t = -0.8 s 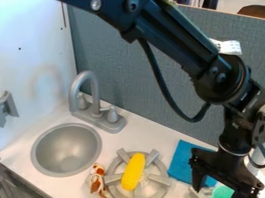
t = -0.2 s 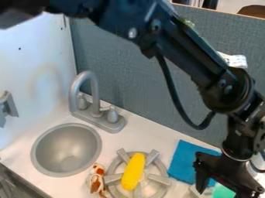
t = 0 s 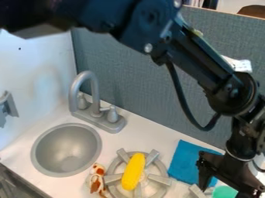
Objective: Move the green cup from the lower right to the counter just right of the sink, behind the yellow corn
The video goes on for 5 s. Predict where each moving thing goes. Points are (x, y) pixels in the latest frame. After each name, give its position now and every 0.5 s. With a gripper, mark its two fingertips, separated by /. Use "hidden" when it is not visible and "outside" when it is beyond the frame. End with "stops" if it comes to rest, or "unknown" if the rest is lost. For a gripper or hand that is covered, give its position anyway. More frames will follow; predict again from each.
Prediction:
green cup: (223, 196) (223, 196) (223, 196) (225, 196) (225, 196) (219, 191) (195, 158) (175, 130) (153, 121) (141, 122) (133, 121)
black robot gripper: (202, 192)/(237, 196) (202, 190)/(236, 196) (194, 185)/(225, 196) (194, 187)/(224, 196) (201, 193)/(222, 196) (202, 191)/(214, 191) (179, 158)/(190, 155) (159, 128)/(170, 124) (139, 122)/(148, 118) (128, 124)/(137, 120) (120, 124)/(128, 120)

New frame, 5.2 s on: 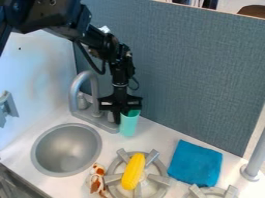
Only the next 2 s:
green cup: (129, 121) (126, 128) (125, 134) (126, 135) (128, 136)
black robot gripper: (117, 124)/(125, 119) (114, 131)/(121, 126) (112, 135)/(123, 131) (113, 132)/(131, 131) (113, 129)/(139, 131)

